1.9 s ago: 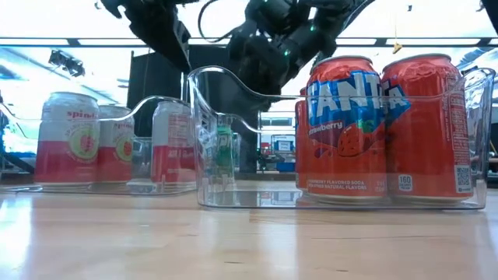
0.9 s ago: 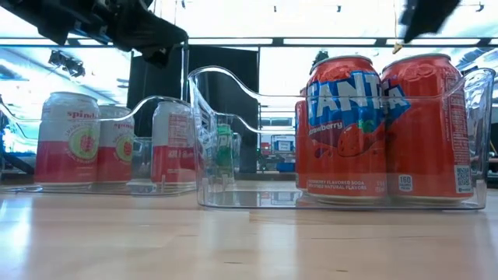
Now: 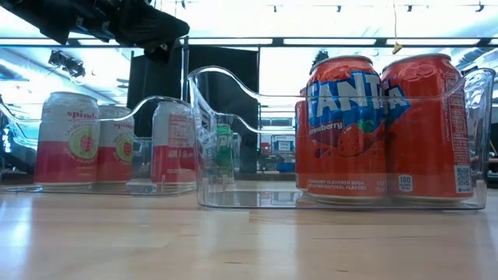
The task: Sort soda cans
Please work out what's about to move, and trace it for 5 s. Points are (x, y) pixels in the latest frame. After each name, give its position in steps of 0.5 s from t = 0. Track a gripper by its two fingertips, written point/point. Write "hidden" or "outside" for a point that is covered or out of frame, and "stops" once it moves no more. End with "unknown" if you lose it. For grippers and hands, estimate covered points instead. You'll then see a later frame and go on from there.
pink and white Spindrift can: hidden hidden hidden hidden (341, 27) (280, 74) (288, 84) (306, 116) (310, 137) (298, 140) (288, 141)
clear bin for Fanta cans: (341, 143) (341, 143) (341, 143) (341, 143) (341, 143) (339, 145) (338, 145) (331, 151) (326, 155) stops
red Fanta can: (345, 131) (345, 131) (345, 131) (345, 131) (345, 131) (342, 132) (340, 133) (331, 139) (323, 143) stops
red Fanta can: (426, 130) (426, 130) (426, 130) (426, 130) (426, 130) (422, 131) (419, 131) (398, 136) (381, 140) (373, 142) (373, 142)
robot's left gripper: (188, 28)/(188, 28) (188, 28)/(188, 28) (189, 29)/(189, 29) (169, 32)/(169, 32) (146, 26)/(146, 26) (137, 41)/(137, 41) (132, 40)/(132, 40) (126, 39)/(126, 39) (123, 43)/(123, 43) stops
robot's right gripper: outside outside outside outside outside/(373, 4) (321, 4)/(311, 52) (316, 5)/(326, 54) (368, 79)/(373, 93) (315, 110)/(320, 110) (313, 116)/(312, 115) (290, 122)/(294, 123)

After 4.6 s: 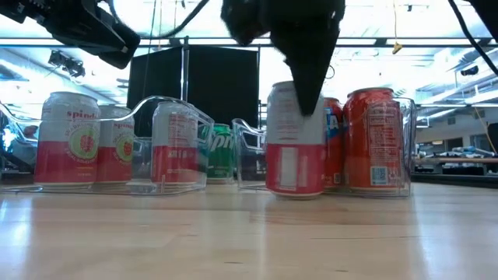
pink and white Spindrift can: (296, 140) (286, 141) (286, 141) (286, 141) (286, 141) (286, 141) (286, 141) (287, 141) (288, 141) (292, 141) (280, 120)
robot's left gripper: (121, 45)/(121, 45) (121, 45)/(121, 45) (122, 45)/(121, 45) (125, 40)/(125, 40) (163, 26)/(163, 26) (219, 29)/(219, 29) (251, 40)/(247, 22) (266, 70)/(270, 40) (281, 92)/(290, 59) (293, 107)/(304, 74) (296, 126)/(310, 106)
robot's right gripper: (312, 117)/(311, 116) (291, 122)/(294, 123) (281, 78)/(282, 90) (341, 23)/(328, 33) (398, 72)/(379, 95) (411, 163)/(410, 163) (390, 166)/(390, 166) (396, 163)/(395, 163) (393, 159)/(393, 159) stops

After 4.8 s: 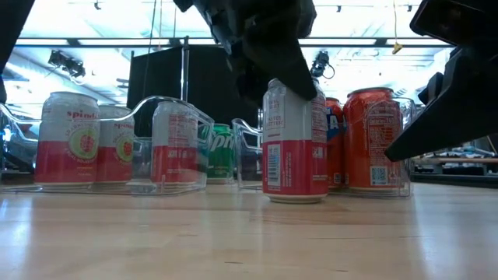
pink and white Spindrift can: (295, 141) (258, 89) (198, 52) (159, 74) (151, 112) (148, 136) (138, 137) (135, 137) (138, 138) stops
red Fanta can: (320, 145) (320, 145) (320, 145) (320, 145) (320, 145) (320, 145) (320, 145) (320, 145) (315, 145) (307, 146) (300, 147)
red Fanta can: (373, 142) (373, 142) (373, 142) (373, 142) (373, 142) (373, 142) (373, 142) (373, 142) (366, 142) (354, 143) (342, 144)
robot's left gripper: (295, 122)/(309, 96) (290, 100)/(300, 76) (206, 36)/(214, 15) (155, 61)/(167, 51) (155, 102)/(172, 93) (148, 124)/(165, 116) (154, 118)/(166, 108) (155, 113)/(163, 105) (170, 98)/(176, 92) (158, 63)/(160, 62) (146, 17)/(146, 17)
robot's right gripper: (392, 157)/(392, 157) (392, 156)/(392, 156) (392, 156)/(392, 156) (391, 155)/(391, 155) (390, 153)/(390, 153) (389, 151)/(389, 151) (389, 154)/(389, 154) (382, 154)/(381, 154) (374, 152)/(373, 154) (322, 139)/(325, 143) (251, 74)/(251, 74)

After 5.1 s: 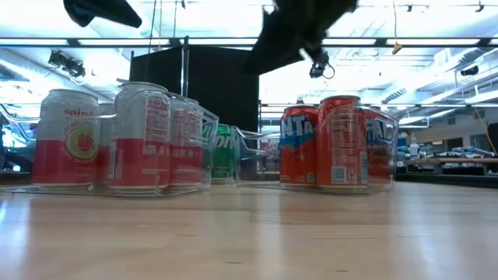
clear bin for Fanta cans: (315, 156) (315, 156) (315, 156) (337, 157) (358, 157) (376, 158) (376, 158) (376, 158) (376, 159) (378, 159) (387, 159)
red Fanta can: (300, 147) (300, 147) (301, 147) (328, 149) (356, 151) (378, 153) (380, 154) (383, 155) (384, 156) (387, 156) (398, 156)
red Fanta can: (342, 144) (342, 144) (342, 144) (370, 147) (397, 149) (418, 152) (417, 153) (416, 154) (415, 155) (417, 155) (428, 156)
red Fanta can: (371, 148) (371, 148) (371, 148) hidden hidden hidden hidden hidden (368, 156) (370, 156) (380, 157)
robot's left gripper: (142, 23)/(142, 23) (141, 34)/(141, 34) (142, 33)/(142, 33) (142, 33)/(142, 32) (142, 33)/(142, 33) (142, 33)/(142, 32) (143, 33)/(143, 33) (143, 52)/(143, 52) (147, 57)/(147, 57) (146, 61)/(146, 61) (144, 62)/(144, 62)
robot's right gripper: (245, 76)/(245, 76) (265, 124)/(265, 124) (260, 125)/(260, 125) (289, 158)/(289, 157) (354, 151)/(354, 151) (401, 147)/(401, 147) (425, 154)/(425, 154) (410, 160)/(410, 160) (327, 144)/(327, 144) (306, 148)/(306, 148) (328, 149)/(328, 149)

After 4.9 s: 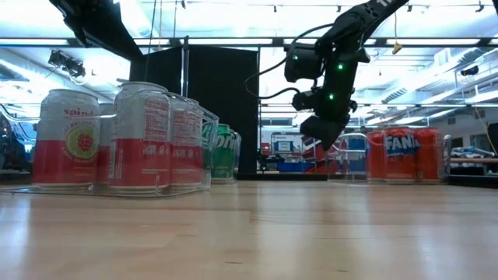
robot's left gripper: (144, 62)/(144, 62) (142, 64)/(142, 64) (139, 67)/(139, 67) (163, 57)/(163, 57) (195, 68)/(195, 68) (229, 89)/(229, 89) (260, 119)/(260, 119) (251, 137)/(251, 137) (240, 147)/(240, 147) (225, 149)/(225, 149) (215, 154)/(215, 154)
robot's right gripper: (326, 150)/(326, 150) (322, 141)/(322, 141) (356, 148)/(356, 148) (279, 124)/(279, 124) (242, 140)/(242, 140) (259, 133)/(259, 133) (330, 112)/(330, 112) (342, 112)/(342, 112) (340, 108)/(340, 108) stops

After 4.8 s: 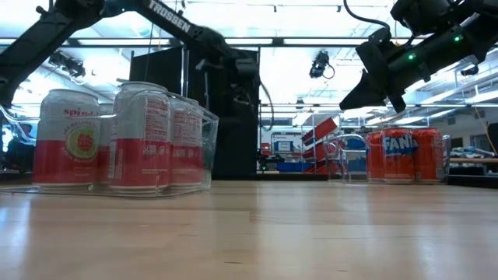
pink and white Spindrift can: (140, 138) (140, 138) (140, 138) (140, 138) (140, 138) (140, 138) (140, 138) (140, 138) (141, 139) (156, 140) (188, 143)
clear bin for Spindrift cans: (106, 148) (106, 148) (106, 148) (106, 148) (106, 148) (106, 148) (106, 148) (106, 148) (110, 148) (130, 149) (167, 152)
pink and white Spindrift can: (67, 140) (67, 140) (67, 140) (67, 140) (67, 140) (67, 140) (67, 140) (67, 140) (71, 141) (92, 143) (130, 146)
pink and white Spindrift can: (112, 145) (112, 145) (112, 145) (112, 145) (112, 145) (112, 145) (112, 145) (112, 145) (115, 146) (133, 147) (165, 149)
pink and white Spindrift can: (179, 144) (179, 144) (179, 144) (179, 144) (179, 144) (179, 144) (179, 144) (179, 144) (181, 144) (194, 145) (222, 147)
robot's left gripper: (220, 150)/(220, 150) (199, 166)/(199, 166) (211, 152)/(211, 152) (237, 93)/(237, 93) (247, 36)/(247, 36) (170, 44)/(170, 44) (39, 41)/(39, 41) outside (10, 125)/(10, 125) (54, 156)/(54, 156) (110, 162)/(110, 162)
robot's right gripper: (339, 107)/(339, 107) (339, 107)/(339, 107) (339, 107)/(339, 107) (340, 108)/(340, 108) (334, 98)/(334, 98) (315, 93)/(315, 93) (309, 102)/(309, 102) (302, 100)/(302, 100) (301, 107)/(301, 107) (286, 89)/(286, 89) (285, 88)/(285, 88)

